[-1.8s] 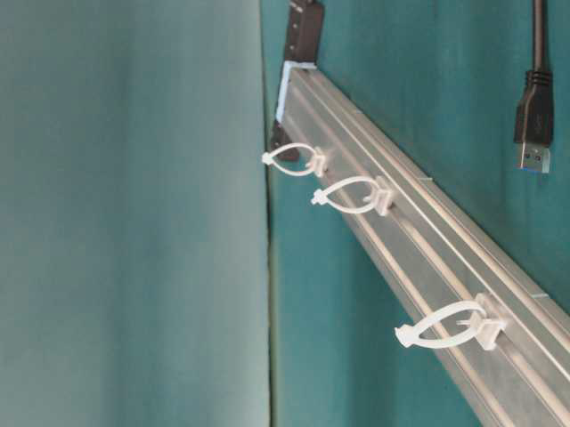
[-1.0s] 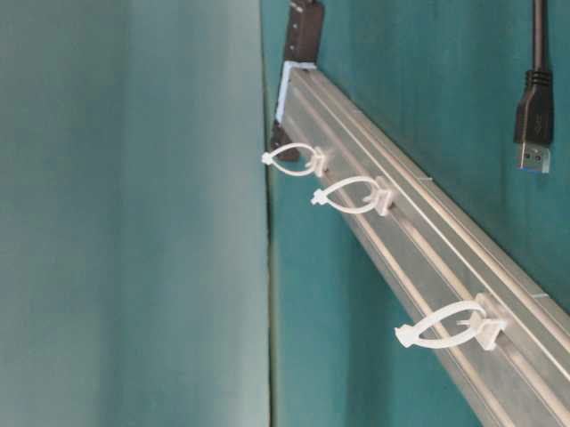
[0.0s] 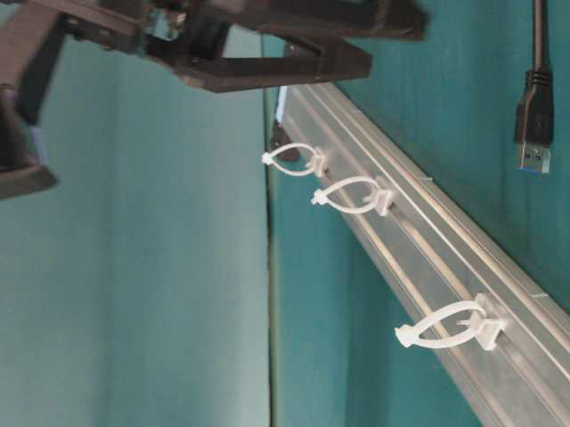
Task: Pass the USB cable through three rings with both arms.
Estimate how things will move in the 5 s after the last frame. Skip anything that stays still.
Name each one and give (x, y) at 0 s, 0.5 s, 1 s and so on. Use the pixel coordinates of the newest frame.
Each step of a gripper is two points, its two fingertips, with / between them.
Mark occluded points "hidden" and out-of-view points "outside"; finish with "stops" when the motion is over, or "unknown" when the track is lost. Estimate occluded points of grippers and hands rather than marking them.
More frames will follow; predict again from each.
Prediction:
black USB cable: (536, 105) (536, 105) (536, 105) (546, 102) (453, 96) (288, 90) (162, 79) (126, 71) (142, 70) (196, 89) (234, 107)
right gripper: (425, 24)/(370, 65) (514, 27)/(442, 67) (562, 33)/(485, 72) (568, 37)/(529, 59) (468, 33)/(454, 44) (302, 26)/(292, 38) (172, 28)/(166, 40) (132, 37)/(127, 47) (144, 50)/(139, 60) (199, 76)/(194, 86) (236, 95)/(232, 105)

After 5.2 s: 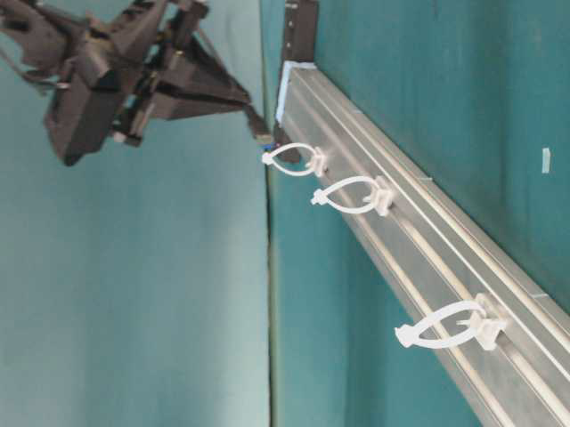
black USB cable: (248, 110) (260, 114) (266, 115) (275, 124) (282, 134) (286, 142) (290, 150) (290, 154) stops
right gripper: (249, 98)/(245, 108) (261, 102)/(256, 111) (267, 102)/(262, 112) (277, 110)/(272, 120) (286, 121)/(280, 131) (289, 127)/(283, 138) (293, 134)/(286, 145) (292, 138)/(285, 150) (292, 141)/(284, 152) stops
left gripper: outside outside outside outside outside outside (176, 231)/(191, 262) (231, 193)/(238, 229) (289, 162)/(290, 200) (317, 153)/(313, 191) (320, 149)/(313, 185)

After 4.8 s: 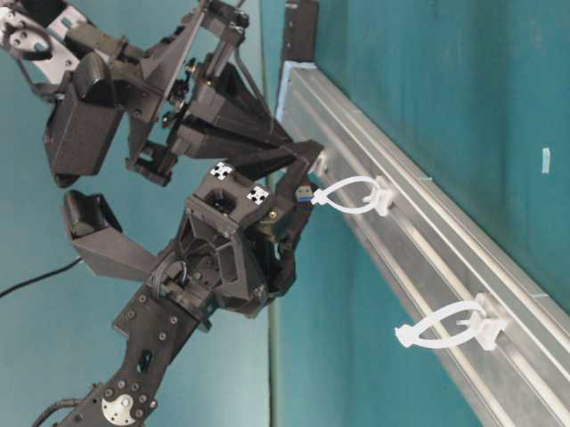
black USB cable: (290, 156) (292, 158) (294, 160) (294, 163) (292, 170) (289, 177) (287, 182) (290, 187) (294, 190) (309, 179) (315, 169)
right gripper: (292, 141)/(284, 152) (293, 141)/(279, 156) (293, 140)/(275, 160) (295, 141)/(271, 164) (301, 146)/(269, 173) (307, 152)/(268, 182) (312, 158)/(269, 190) (305, 175)/(286, 186) (304, 177)/(293, 182) (315, 161)/(306, 168) (321, 152)/(312, 160)
left gripper: (319, 145)/(312, 185) (321, 155)/(314, 185) (324, 165)/(317, 185) (325, 175)/(319, 187) (323, 185)/(320, 196) (320, 196)/(321, 206) (318, 205)/(322, 213) (320, 206)/(324, 215) (325, 219)/(330, 230) (312, 256)/(315, 286) (298, 301)/(301, 332)

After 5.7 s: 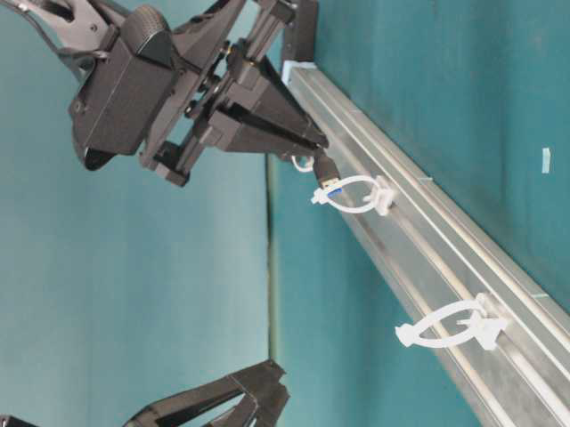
black USB cable: (321, 157) (330, 163) (339, 170) (348, 177) (351, 181) (353, 186) (353, 192) (348, 201) stops
right gripper: (328, 143)/(318, 153) (334, 148)/(324, 158) (340, 153)/(331, 163) (346, 158)/(337, 168) (350, 160)/(341, 170) (353, 162)/(344, 173) (355, 167)/(344, 178) (352, 175)/(339, 187) stops
left gripper: (279, 366)/(285, 389) (280, 366)/(289, 388) (281, 366)/(292, 386) (281, 366)/(296, 385) (281, 356)/(295, 377) (281, 346)/(295, 368) (288, 322)/(301, 347) (305, 274)/(317, 304) (340, 207)/(343, 247) (364, 188)/(366, 232) (370, 192)/(373, 216)

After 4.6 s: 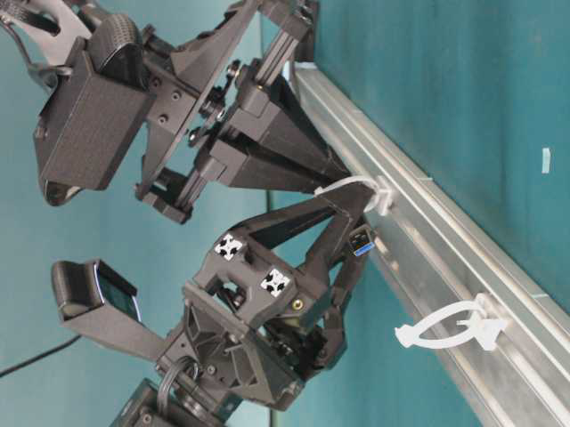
black USB cable: (347, 203) (349, 205) (351, 206) (349, 205) (348, 203) (344, 215) (339, 231) (332, 233) (334, 238) (338, 249) (369, 242)
right gripper: (351, 177)/(338, 189) (352, 178)/(338, 190) (353, 177)/(340, 190) (363, 167)/(336, 196) (374, 154)/(331, 205) (369, 151)/(322, 205) (360, 151)/(312, 204) (357, 200)/(310, 245) (368, 224)/(336, 255) (364, 242)/(352, 251) (387, 215)/(375, 226)
left gripper: (369, 187)/(370, 231) (371, 193)/(373, 212) (374, 194)/(376, 210) (376, 198)/(379, 214) (377, 204)/(383, 218) (373, 230)/(381, 244) (368, 260)/(377, 274) (355, 262)/(366, 278) (357, 264)/(367, 280) (359, 268)/(370, 284) (321, 263)/(354, 302)

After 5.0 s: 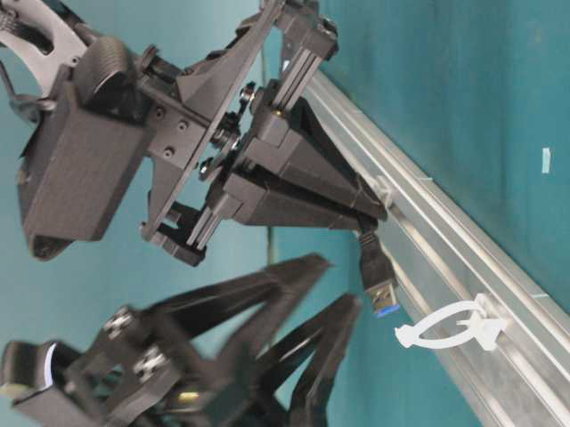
black USB cable: (369, 242) (387, 239) (398, 256) (409, 274) (425, 289) (435, 317) (437, 334) stops
right gripper: (387, 215)/(375, 226) (396, 212)/(385, 224) (405, 227)/(394, 240) (414, 243)/(403, 255) (429, 257)/(417, 270) (440, 285)/(428, 299) (448, 303)/(434, 318) stops
left gripper: (324, 259)/(356, 298) (225, 386)/(292, 415) outside outside outside outside outside (441, 400)/(454, 425) (438, 350)/(450, 385) (458, 349)/(469, 382) (479, 350)/(488, 380)

